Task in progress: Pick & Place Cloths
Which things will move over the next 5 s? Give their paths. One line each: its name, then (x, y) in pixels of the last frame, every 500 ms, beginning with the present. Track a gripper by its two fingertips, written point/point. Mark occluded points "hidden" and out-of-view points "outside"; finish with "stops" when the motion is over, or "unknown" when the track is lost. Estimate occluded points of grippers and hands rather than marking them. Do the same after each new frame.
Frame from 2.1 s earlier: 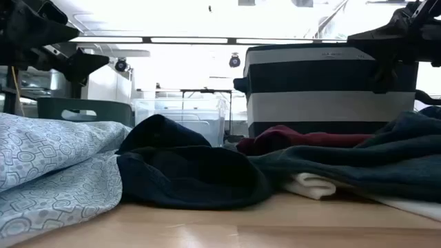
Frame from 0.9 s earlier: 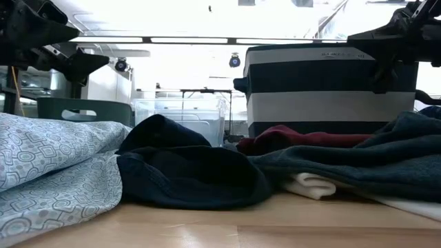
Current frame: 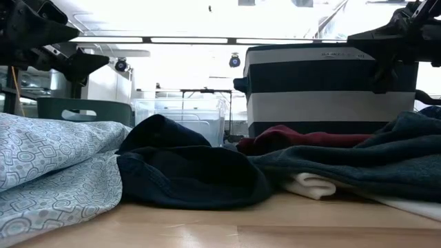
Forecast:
robot's right gripper: (341, 45)/(341, 46) (341, 45)/(341, 46) (341, 43)/(341, 43) (359, 3)/(359, 3) outside outside outside outside outside outside outside

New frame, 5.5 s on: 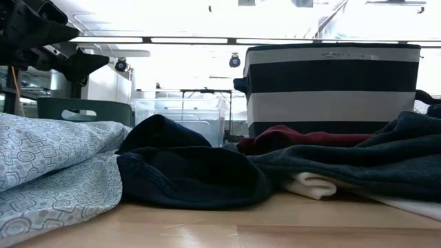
dark navy cloth: (435, 114) (385, 65) (335, 17) (341, 12) (336, 25) hidden hidden hidden hidden hidden hidden
robot's right gripper: outside outside outside outside outside (307, 52)/(309, 52) (303, 89)/(305, 90) (304, 106)/(307, 106) (295, 91)/(314, 95) (298, 73)/(317, 79) (319, 48)/(338, 57)

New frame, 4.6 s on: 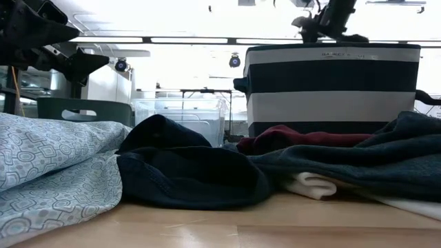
blue-gray cloth: (371, 160) (371, 160) (371, 160) (371, 160) (371, 160) (372, 158) (376, 145) (370, 102) (339, 64) (293, 42) (245, 27)
maroon cloth: (300, 143) (300, 143) (300, 143) (300, 143) (300, 143) (300, 143) (296, 142) (298, 135) (294, 129) (287, 131) (291, 144)
robot's left gripper: (108, 61)/(78, 36) (108, 61)/(78, 36) (108, 61)/(78, 36) (108, 61)/(78, 36) (108, 61)/(78, 36) (108, 61)/(78, 36) (107, 62)/(78, 34) (107, 68)/(90, 27) (110, 35)/outside outside outside
robot's right gripper: (300, 68)/(319, 75) (328, 39)/(346, 50) (402, 27)/(402, 44) outside outside outside outside (398, 22)/(398, 22) outside outside outside

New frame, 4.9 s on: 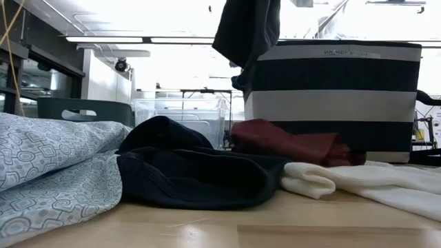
blue-gray cloth: (247, 29) (237, 21) (232, 23) (226, 26) (220, 29) (207, 47) (193, 65) (185, 83) (184, 100) (184, 113) (186, 122)
robot's left gripper: outside outside outside outside outside (203, 5)/(204, 6) (191, 43)/(192, 44) (195, 68)/(196, 68) (185, 84)/(185, 84) (187, 98)/(187, 98) (184, 93)/(192, 92)

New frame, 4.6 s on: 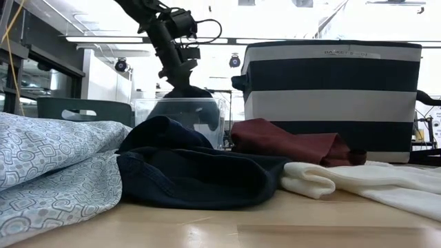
blue-gray cloth: (185, 115) (186, 124) (187, 133) (187, 137) stops
maroon cloth: (291, 144) (291, 144) (291, 144) (291, 144) (291, 144) (291, 143) (291, 143) (283, 80) (293, 22) (287, 22) (275, 22)
robot's left gripper: (188, 96)/(190, 96) (184, 88)/(192, 87) (190, 47)/(195, 41) (198, 35)/(203, 26) (198, 34)/(203, 24) (193, 38)/(197, 29) (193, 38)/(197, 29) (195, 34)/(198, 24) (213, 7)/outside outside outside
robot's right gripper: outside outside outside (317, 36)/(319, 56) (324, 104)/(317, 112) (298, 137)/(298, 145) (299, 147)/(300, 148) (270, 28)/(270, 28) outside outside outside

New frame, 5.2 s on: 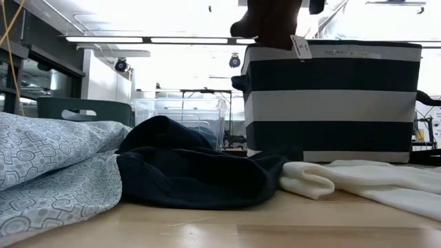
maroon cloth: (270, 21) (277, 14) (287, 16) (289, 14) (253, 14) (205, 30) (186, 61) (184, 85) (182, 100) (181, 115) (181, 121)
robot's left gripper: outside outside outside outside outside (204, 10)/(204, 10) (189, 57)/(189, 57) (191, 91)/(191, 91) (194, 102)/(194, 103) (188, 90)/(186, 95) (182, 46)/(184, 42)

